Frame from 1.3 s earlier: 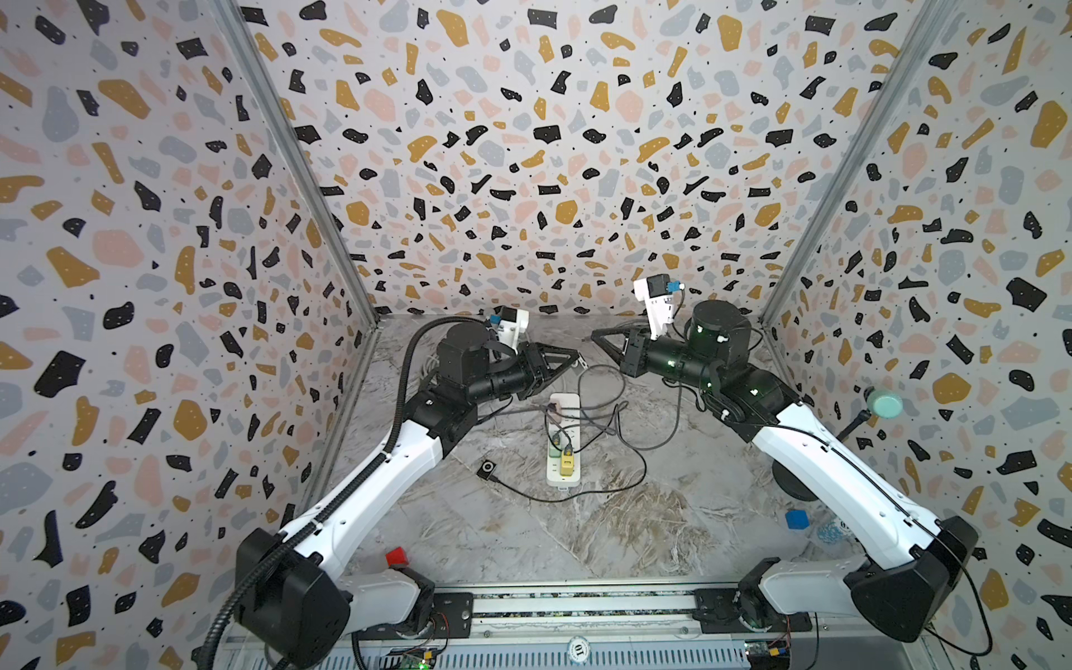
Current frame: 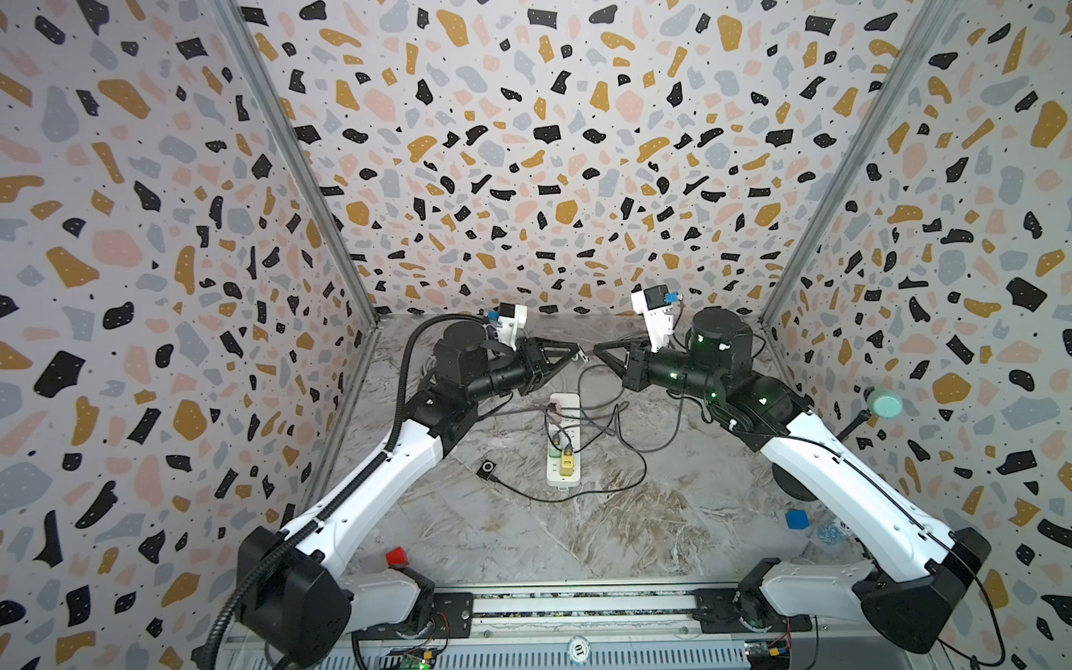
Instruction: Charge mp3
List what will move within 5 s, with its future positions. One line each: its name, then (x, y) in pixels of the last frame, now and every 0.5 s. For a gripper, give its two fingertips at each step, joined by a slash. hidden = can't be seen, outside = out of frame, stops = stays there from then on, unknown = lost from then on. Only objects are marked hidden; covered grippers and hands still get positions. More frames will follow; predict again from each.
small silver mp3 player: (580, 353) (580, 353) (578, 357) (569, 360) (565, 365) (561, 370) (561, 370) (561, 370) hidden hidden hidden
grey USB charging cable: (623, 407) (623, 407) (623, 409) (621, 410) (621, 412) (620, 414) (620, 414) (620, 414) (618, 415) (616, 416) (606, 435)
robot's left gripper: (572, 355)/(576, 349) (572, 356)/(576, 350) (572, 359)/(576, 353) (566, 362)/(570, 356) (562, 363)/(567, 356) (558, 370)/(564, 363) (558, 369)/(564, 362) (557, 370)/(563, 364) (568, 371)/(575, 367) (541, 388)/(549, 385) (515, 452)/(524, 447)
robot's right gripper: (594, 349)/(595, 349) (592, 354)/(594, 353) (588, 359)/(589, 358) (577, 363)/(579, 362) (574, 363)/(576, 362) (570, 370)/(572, 369) (569, 371)/(571, 370) (567, 373)/(569, 373) (560, 392)/(574, 391) (588, 390)/(605, 393) (571, 440)/(587, 441)

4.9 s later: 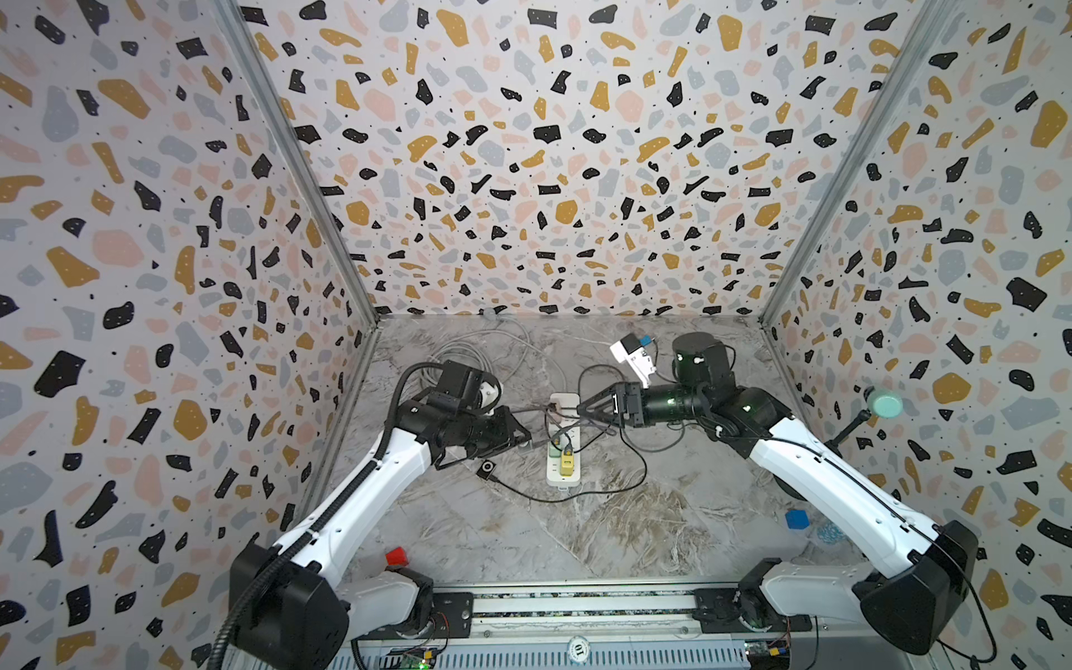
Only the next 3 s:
small silver mp3 player: hidden (507, 487) (492, 516) stops
grey USB charging cable: (615, 417) (586, 447) (585, 456) (587, 459) stops
robot's left gripper: (518, 441)/(528, 437) (502, 487)/(512, 481) (485, 512)/(495, 506) (466, 474)/(503, 454) (426, 414)/(469, 400) (408, 427)/(452, 421) (404, 426)/(448, 420)
robot's right gripper: (578, 412)/(593, 414) (594, 551)/(619, 546) (590, 556)/(599, 549) (621, 443)/(645, 451) (701, 423)/(738, 435) (705, 430)/(745, 433) (697, 414)/(738, 414)

